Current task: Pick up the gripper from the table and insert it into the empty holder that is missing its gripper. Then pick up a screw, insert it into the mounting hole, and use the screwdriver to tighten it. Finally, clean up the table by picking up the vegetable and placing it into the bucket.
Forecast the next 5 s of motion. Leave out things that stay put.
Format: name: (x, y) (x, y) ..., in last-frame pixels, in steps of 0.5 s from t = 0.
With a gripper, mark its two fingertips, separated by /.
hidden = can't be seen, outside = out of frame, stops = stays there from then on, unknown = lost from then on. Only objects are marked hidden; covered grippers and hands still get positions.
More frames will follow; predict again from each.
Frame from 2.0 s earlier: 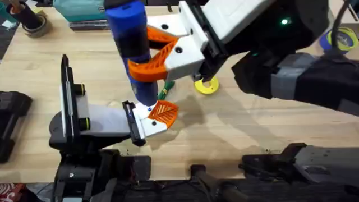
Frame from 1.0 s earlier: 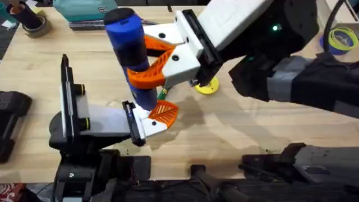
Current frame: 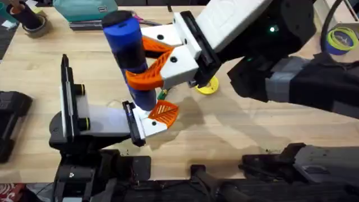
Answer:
blue electric screwdriver: (131, 60) (131, 60) (131, 60) (131, 61) (131, 46) (146, 12) (201, 8) (236, 27) (257, 61) (261, 75) (261, 75)
right gripper: (126, 72)/(126, 44) (126, 72)/(126, 44) (126, 72)/(126, 45) (126, 72)/(126, 45) (122, 54)/(124, 31) (112, 1)/(115, 0) outside (218, 30)/(226, 19) (241, 65)/(248, 52) (246, 80)/(252, 66) (246, 82)/(255, 59)

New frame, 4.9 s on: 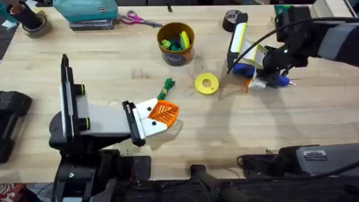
green toy vegetable bundle: (166, 90) (166, 90) (166, 90) (166, 90) (166, 90) (166, 90) (166, 90) (165, 90) (165, 83) (164, 51) (170, 23)
left gripper: (178, 107)/(179, 109) (174, 96)/(184, 121) (166, 82)/(183, 113) (156, 70)/(178, 99) (148, 62)/(171, 91) (139, 53)/(164, 82) (145, 63)/(164, 85) (155, 79)/(166, 89) (162, 84)/(167, 87) (162, 50)/(167, 52) (167, 21)/(172, 23)
right gripper: (246, 85)/(253, 62) (246, 71)/(261, 47) (258, 44)/(291, 20) (269, 37)/(313, 18) (275, 49)/(318, 37) (280, 62)/(323, 55) (282, 64)/(324, 59) stops

